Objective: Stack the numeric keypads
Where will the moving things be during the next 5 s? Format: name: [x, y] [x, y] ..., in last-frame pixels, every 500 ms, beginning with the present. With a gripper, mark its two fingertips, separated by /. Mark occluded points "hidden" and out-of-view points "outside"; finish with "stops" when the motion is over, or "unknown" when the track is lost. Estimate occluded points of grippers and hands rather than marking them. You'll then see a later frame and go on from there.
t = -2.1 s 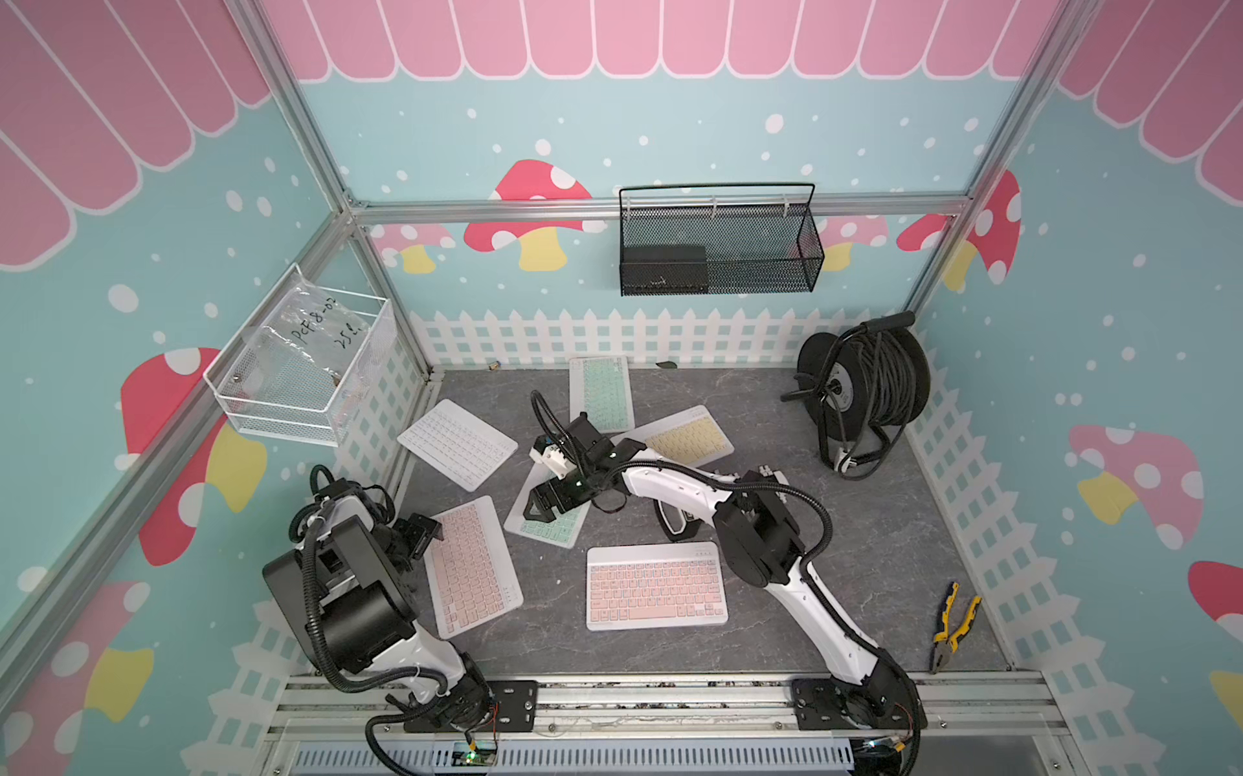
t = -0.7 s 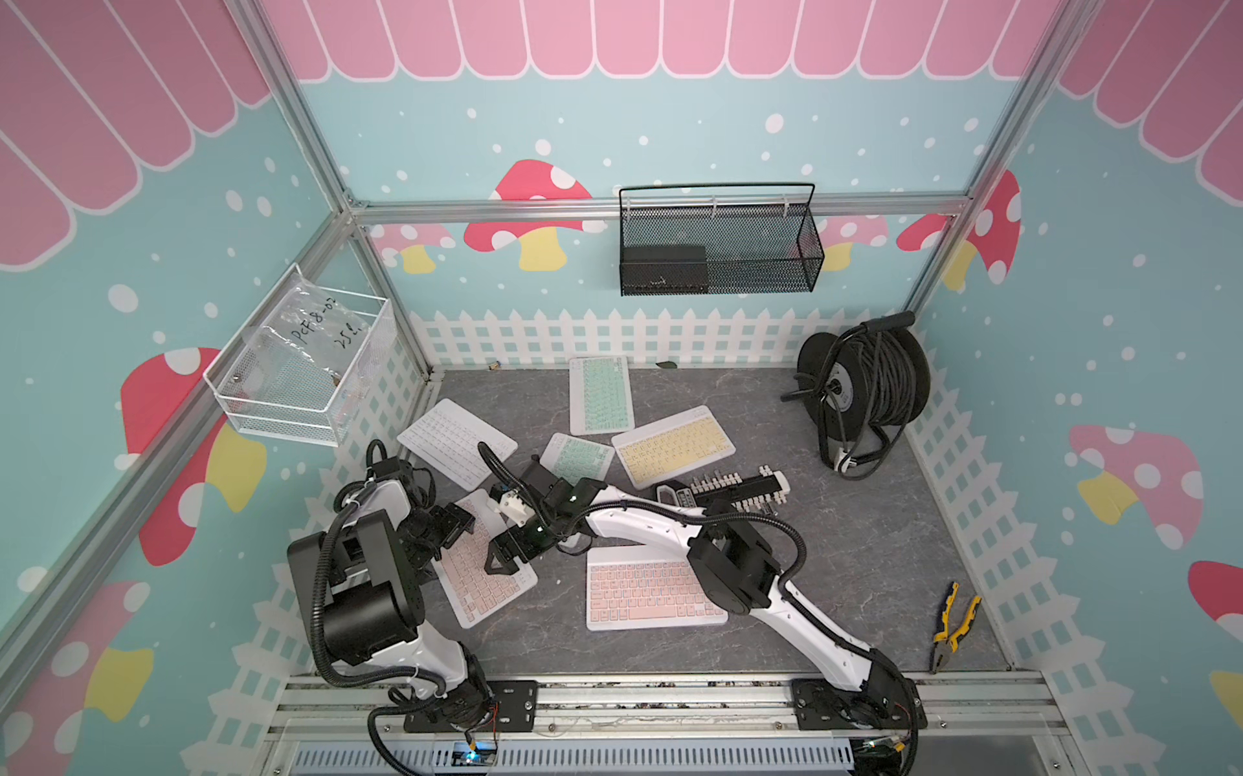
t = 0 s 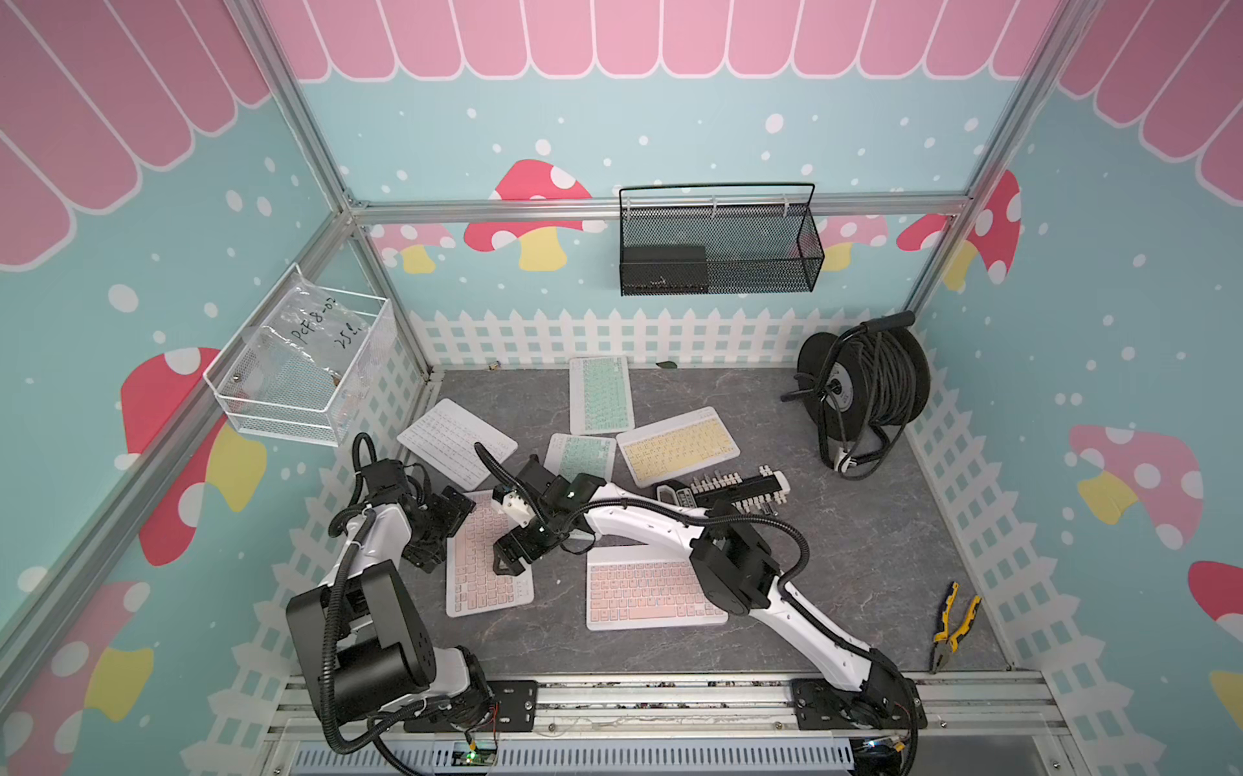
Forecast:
pink keyboard: [489, 553] [522, 555] [522, 555] [522, 555] [519, 555] [515, 555] [513, 555] [513, 555] [513, 555] [511, 554] [503, 547]
robot's left gripper: [448, 551]/[476, 508] [479, 559]/[500, 514] [468, 563]/[491, 518] [470, 568]/[496, 524] [479, 568]/[508, 527] [486, 560]/[511, 517] [452, 574]/[475, 524] [481, 638]/[496, 582] [486, 638]/[490, 583] [484, 621]/[486, 568] [454, 604]/[469, 552]
robot's right gripper: [494, 571]/[527, 547] [445, 584]/[476, 552] [511, 534]/[550, 512] [518, 559]/[558, 540] [518, 569]/[557, 551] [456, 579]/[492, 551] [523, 507]/[559, 482] [523, 490]/[549, 460] [518, 512]/[539, 482] [505, 538]/[522, 506] [506, 557]/[521, 522]

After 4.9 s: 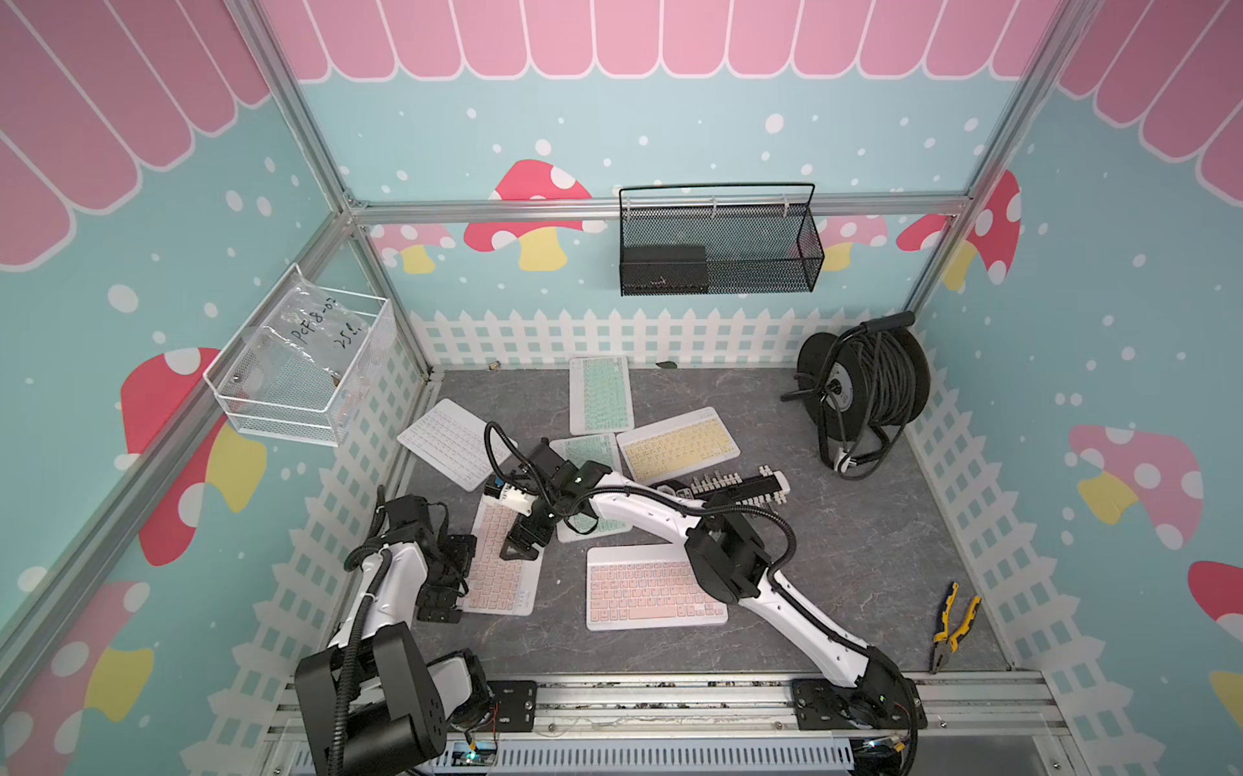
pink keyboard: [505, 553] [493, 522] [493, 522] [494, 522] [494, 523] [487, 513] [486, 473] [507, 438] [556, 403] [578, 389] [587, 372]
robot's left gripper: [460, 609]/[471, 557] [459, 615]/[475, 561] [472, 622]/[488, 569] [473, 620]/[489, 567] [475, 615]/[488, 562] [479, 588]/[484, 537] [462, 526]/[458, 482] [475, 502]/[475, 460] [471, 525]/[492, 481] [468, 532]/[487, 503] [469, 531]/[472, 527]
robot's right gripper: [502, 557]/[518, 522] [511, 531]/[532, 494] [510, 524]/[531, 493] [510, 532]/[528, 501] [512, 530]/[527, 501] [525, 514]/[540, 489] [534, 502]/[550, 482] [522, 534]/[533, 520] stops

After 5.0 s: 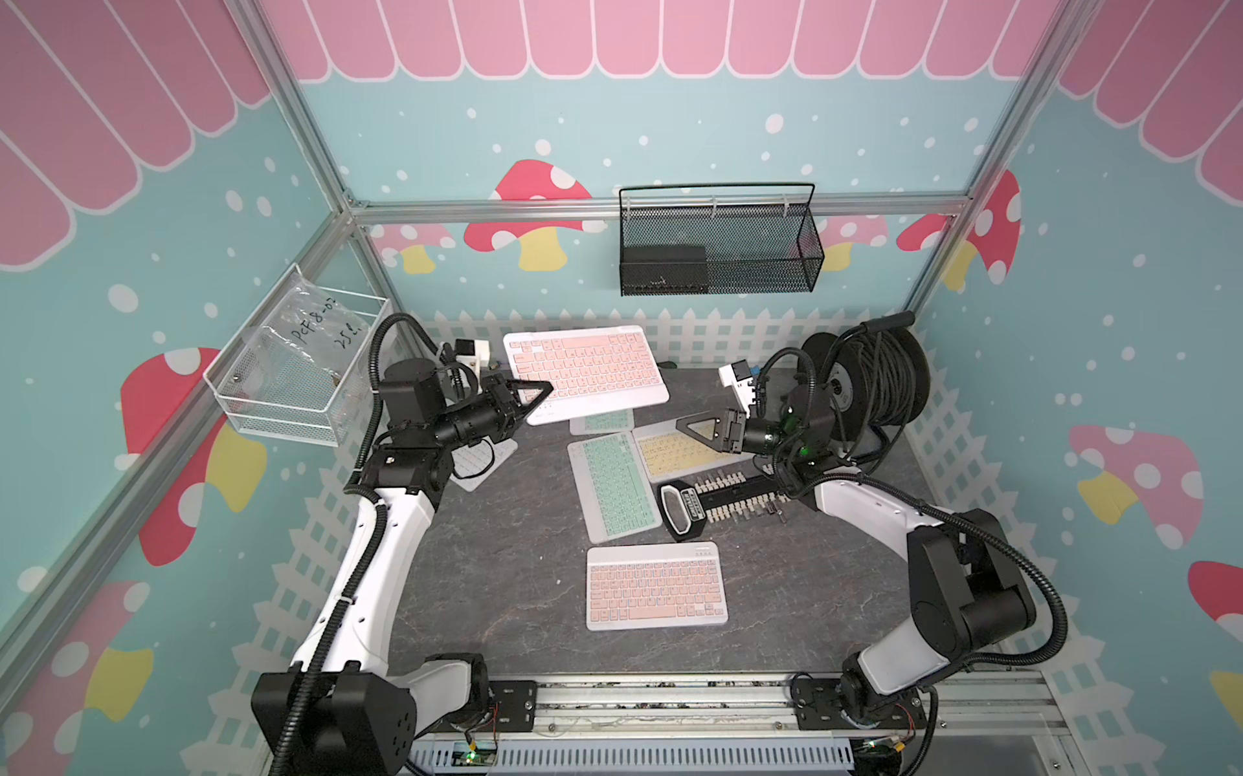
pink keyboard: [587, 372] [589, 369] [577, 369] [564, 364] [558, 362] [563, 365] [563, 369] [562, 375] [559, 376] [561, 384] [610, 398]
robot's left gripper: [469, 531]/[472, 527] [461, 509]/[463, 507] [487, 439]/[488, 437] [542, 411]/[543, 410] [557, 384]/[558, 382] [555, 390]/[556, 388] [558, 391]/[559, 389] [557, 399]/[558, 398] [555, 405]/[556, 403] [537, 427]/[556, 398] [450, 427]/[482, 389]
robot's right gripper: [521, 533]/[534, 519] [517, 482]/[539, 468] [631, 383]/[646, 380] [672, 422]/[676, 419] [677, 409]/[678, 414] [625, 393]/[624, 407] [601, 389]/[599, 405] [586, 392]/[583, 402] [583, 397]/[581, 400] [582, 406]/[581, 408] [628, 412]/[628, 414]

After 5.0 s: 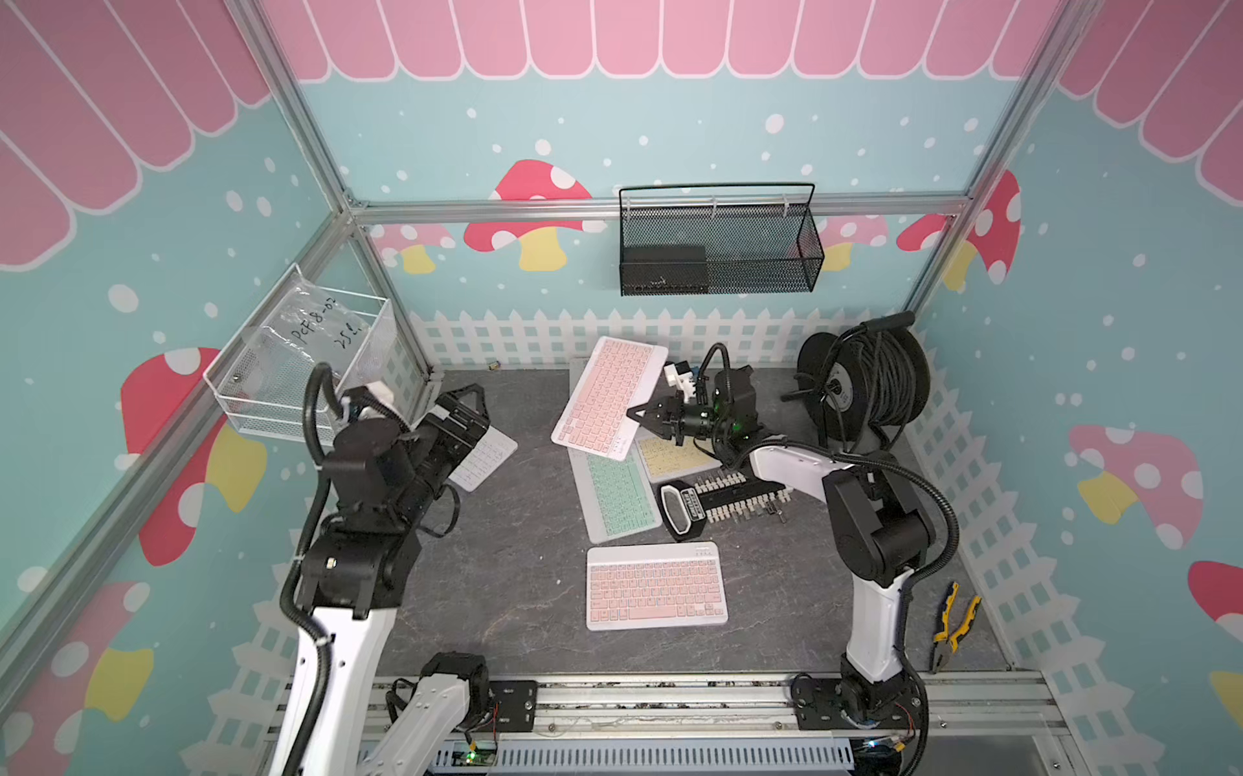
pink keyboard: [610, 398] [623, 428] [631, 446] [630, 444] [629, 443] [609, 424] [581, 419] [547, 409] [540, 405] [546, 407] [550, 404]
robot's left gripper: [450, 427]/[482, 389] [550, 408]/[571, 387] [573, 394]/[585, 381] [598, 383]/[605, 376] [601, 382]/[603, 379] [580, 371]/[581, 370] [522, 369]/[523, 367] [477, 402]/[478, 400] [476, 402]/[476, 399] [483, 408]/[483, 405] [485, 410]/[486, 396]
robot's right gripper: [628, 412]/[628, 414] [660, 449]/[659, 450] [664, 458]/[663, 459] [663, 459]/[663, 460] [663, 456]/[662, 457] [646, 419]/[652, 428] [686, 404]/[695, 424] [634, 412]/[636, 432] [610, 416]/[612, 434] [608, 416]/[608, 423] [608, 415]/[608, 417]

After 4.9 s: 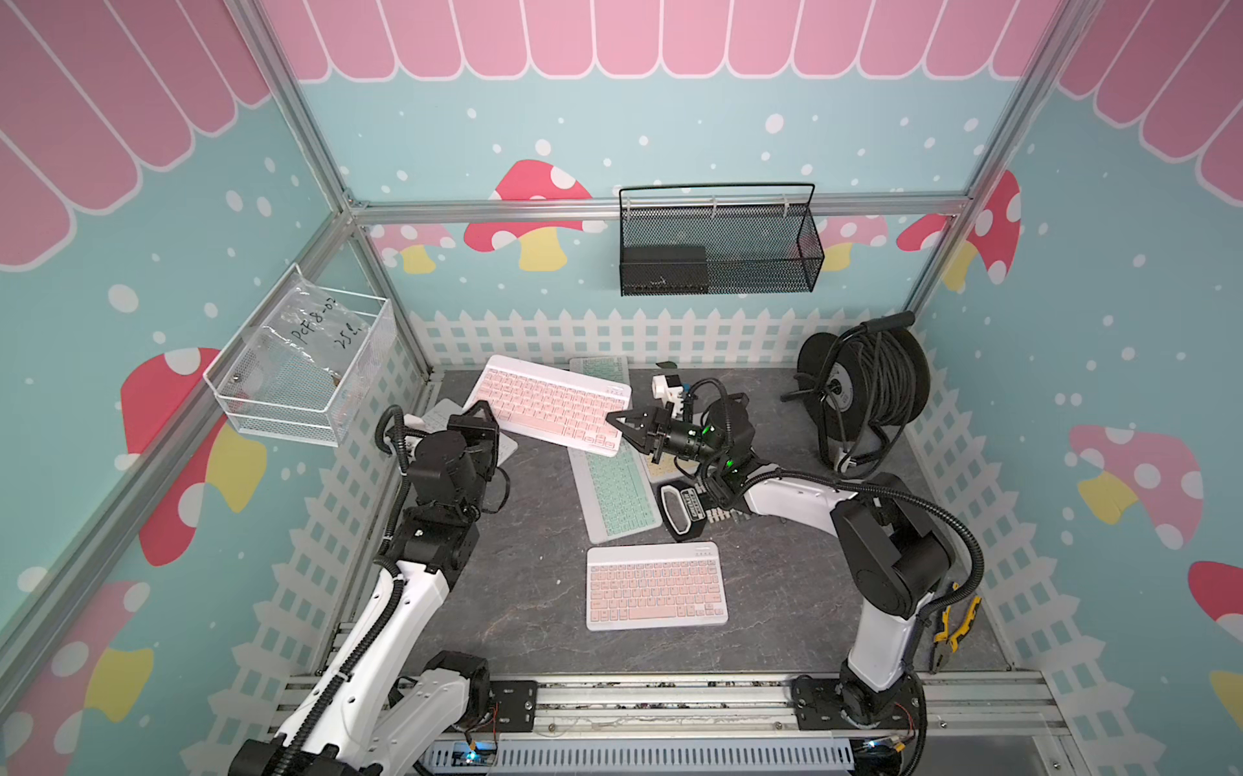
pink keyboard: [548, 404] [561, 405] [634, 456] [652, 530] [659, 570] [659, 577] stops
robot's left gripper: [484, 405]/[485, 402] [471, 427]/[478, 388] [448, 431]/[475, 389] [476, 465]/[503, 426] [483, 484]/[506, 444] [484, 487]/[507, 447] [486, 490]/[509, 449] stops
robot's right gripper: [608, 416]/[608, 419] [619, 414]/[619, 415] [679, 448]/[680, 449] [703, 528]/[704, 529] [710, 565]/[711, 566] stops

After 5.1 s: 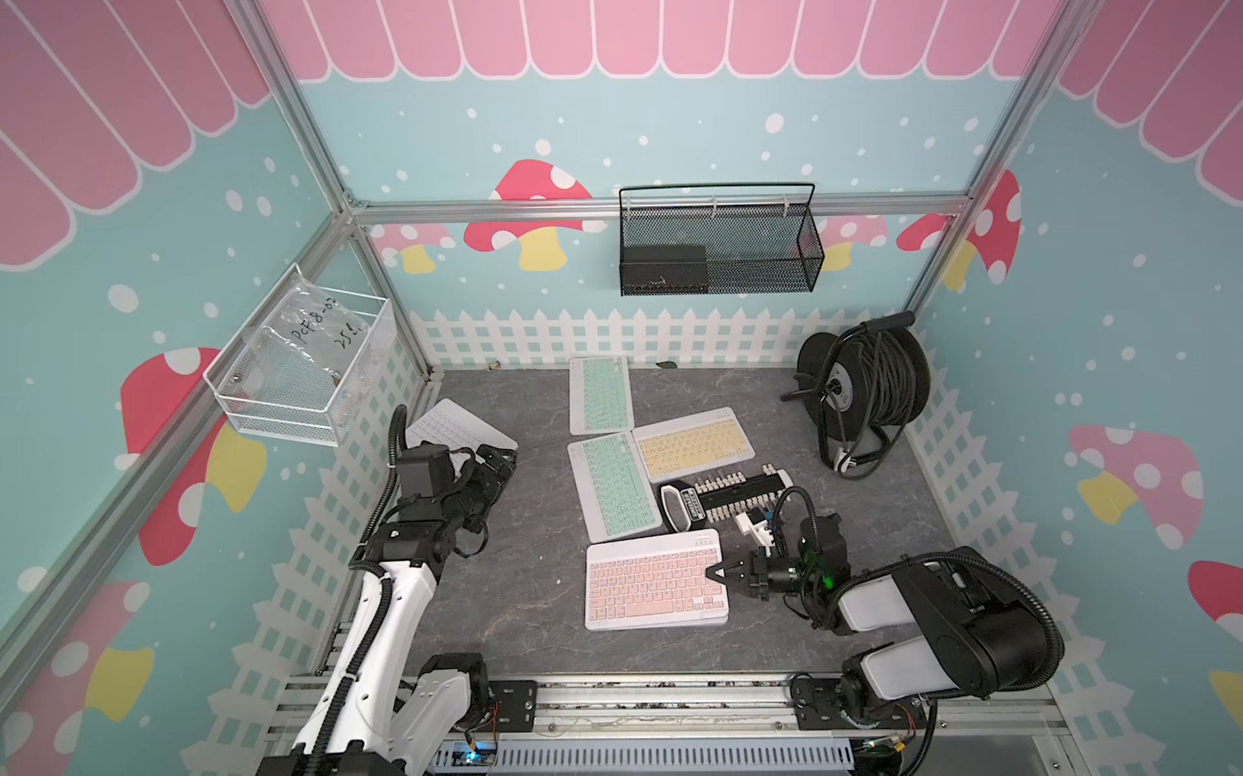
robot's left gripper: [491, 495]/[514, 454] [492, 495]/[515, 454] [493, 500]/[515, 459] [494, 503]/[515, 461] [494, 505]/[515, 464] [495, 506]/[516, 464] [496, 506]/[517, 465] [497, 510]/[518, 469] [498, 515]/[518, 474] [542, 551]/[578, 519] [561, 595]/[607, 576]
robot's right gripper: [707, 572]/[707, 573] [707, 576]/[708, 577] [706, 575]/[707, 576] [706, 571]/[707, 572] [707, 571]/[707, 572] [705, 569]/[707, 572] [708, 578]/[711, 581] [712, 583]/[717, 586] [716, 576]/[722, 579] [720, 550]/[741, 556] [717, 555]/[754, 568]

